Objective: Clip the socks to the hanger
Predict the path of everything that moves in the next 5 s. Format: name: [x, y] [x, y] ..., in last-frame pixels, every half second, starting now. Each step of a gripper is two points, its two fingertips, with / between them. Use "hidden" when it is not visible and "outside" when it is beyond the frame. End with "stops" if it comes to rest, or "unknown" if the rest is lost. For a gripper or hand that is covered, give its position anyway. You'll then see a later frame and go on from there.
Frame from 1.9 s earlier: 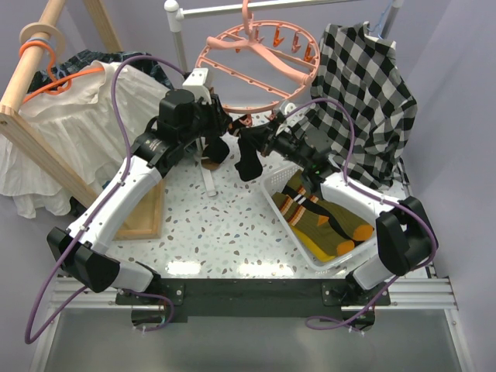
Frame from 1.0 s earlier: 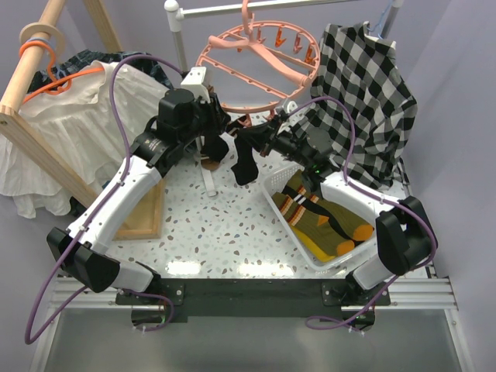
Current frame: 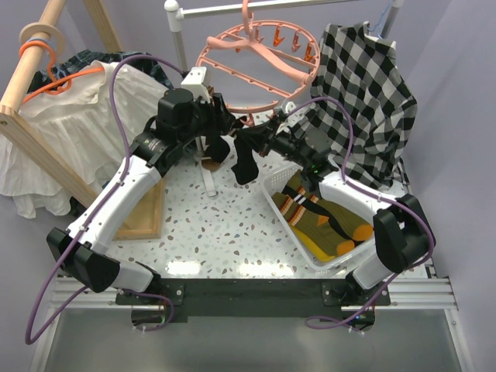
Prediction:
pink round clip hanger: [258, 66] [259, 62] [259, 63] [259, 63] [257, 62] [257, 62] [263, 63] [270, 64] [268, 64] [257, 63] [255, 62]
black sock with striped cuff: [244, 153] [224, 149] [234, 158] [236, 161] [231, 159] [225, 152] [226, 150] [228, 145] [229, 144] [227, 147] [223, 145]
brown striped sock: [213, 135] [212, 130] [214, 131] [214, 131] [213, 131] [211, 129] [215, 126] [219, 122] [217, 120] [209, 122] [205, 123]
robot's left gripper: [218, 116]/[234, 117] [217, 117]/[232, 118] [213, 116]/[231, 118] [211, 119]/[232, 129] [229, 126]/[249, 131] [234, 118]/[248, 120] [234, 112]/[236, 112] [237, 108]/[238, 108] [237, 111]/[239, 111] [235, 109]/[236, 109] [231, 110]/[232, 110]
robot's right gripper: [238, 131]/[238, 131] [247, 145]/[257, 133] [272, 137]/[290, 123] [265, 123]/[283, 110] [260, 121]/[278, 108] [254, 123]/[272, 110] [254, 138]/[270, 125] [238, 140]/[249, 124] [236, 137]/[247, 122] [236, 131]/[249, 117] [233, 128]/[241, 118]

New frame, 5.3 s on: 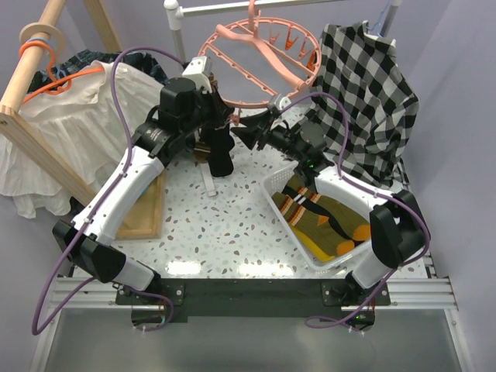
olive sock with orange toe: [312, 225] [312, 225] [312, 225] [312, 225] [312, 225] [312, 225] [312, 225] [312, 225] [312, 225] [312, 222] [300, 206]
brown striped sock: [206, 122] [206, 122] [202, 123] [203, 124] [205, 123] [210, 117] [214, 113] stops
robot's left gripper: [230, 109]/[231, 109] [230, 110]/[237, 110] [220, 111]/[239, 112] [226, 110]/[242, 113] [232, 111]/[239, 112] [234, 113]/[237, 113] stops
robot's right gripper: [232, 127]/[237, 119] [233, 124]/[236, 121] [233, 125]/[236, 122] [233, 125]/[236, 122] [234, 126]/[237, 122] [238, 139]/[248, 128] [268, 184]/[281, 172] [281, 201]/[292, 192] [283, 212]/[288, 208] [291, 197]/[291, 197] [289, 181]/[289, 181]

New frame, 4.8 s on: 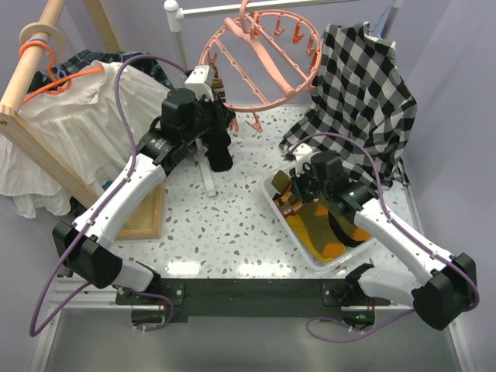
olive sock with orange toe: [311, 216] [278, 185] [251, 152] [249, 177] [248, 177] [247, 166] [243, 161] [244, 160] [244, 160] [247, 160] [249, 160]
robot's left gripper: [230, 113]/[233, 113] [231, 113]/[234, 113] [232, 113]/[235, 113] [232, 113]/[235, 113] [231, 112]/[234, 112] [231, 112]/[233, 112] [231, 112]/[233, 112] [221, 112]/[241, 112] stops
robot's right gripper: [292, 188]/[292, 188] [271, 165]/[271, 165] [253, 135]/[253, 135] [247, 162]/[247, 162] [247, 156]/[247, 156] [245, 149]/[245, 149] [242, 144]/[242, 144] [241, 141]/[242, 141] [251, 140]/[264, 131] [263, 120]/[277, 106] [259, 121]/[267, 110]

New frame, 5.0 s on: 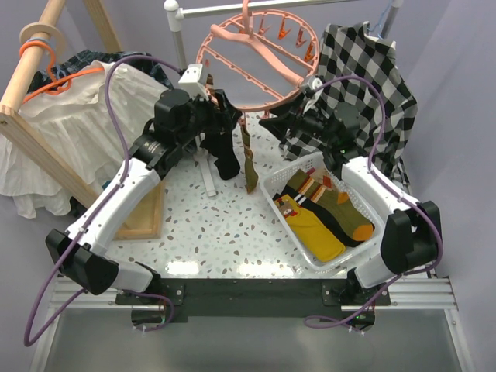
black sock with striped cuff: [224, 146] [221, 143] [217, 142] [217, 145] [215, 137] [216, 134] [210, 133] [210, 135] [214, 137] stops
olive sock with orange toe: [250, 160] [247, 160] [238, 160] [240, 160] [237, 160] [229, 158] [229, 157] [229, 158] stops
brown striped sock: [211, 117] [212, 115] [215, 112] [215, 113] [215, 105] [220, 100] [212, 101] [212, 102] [223, 104] [218, 105] [218, 106]
robot's left gripper: [219, 110]/[240, 112] [222, 113]/[243, 116] [230, 115]/[247, 117] [238, 120]/[248, 121] [229, 113]/[235, 113] [227, 111]/[230, 111] [228, 112]/[230, 112] [229, 114]/[232, 114] [234, 115]/[236, 115] [235, 115]/[237, 115] [224, 116]/[239, 116]
robot's right gripper: [259, 121]/[267, 110] [242, 133]/[250, 121] [237, 136]/[246, 124] [233, 141]/[243, 127] [234, 142]/[243, 128] [236, 133]/[245, 120] [238, 129]/[247, 117] [237, 131]/[247, 118] [238, 127]/[248, 115] [240, 126]/[242, 123] [241, 128]/[244, 124]

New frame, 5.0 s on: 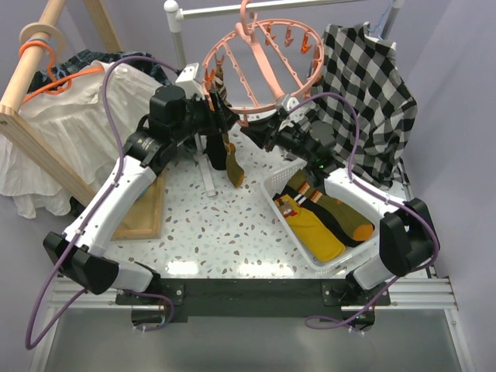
olive sock with orange toe: [332, 205] [332, 205] [332, 205] [332, 205] [332, 205] [332, 205] [332, 205] [332, 201] [273, 155] [243, 178] [253, 180]
robot's left gripper: [223, 116]/[239, 116] [228, 117]/[247, 119] [234, 118]/[250, 119] [243, 117]/[247, 117] stops
robot's right gripper: [241, 128]/[243, 125] [240, 129]/[243, 125] [241, 129]/[244, 126] [244, 132]/[249, 126] [268, 161]/[282, 149] [295, 177]/[305, 173] [299, 184]/[301, 183] [305, 168]/[305, 168] [267, 136]/[268, 136] [239, 151]/[239, 150] [248, 157]/[248, 157]

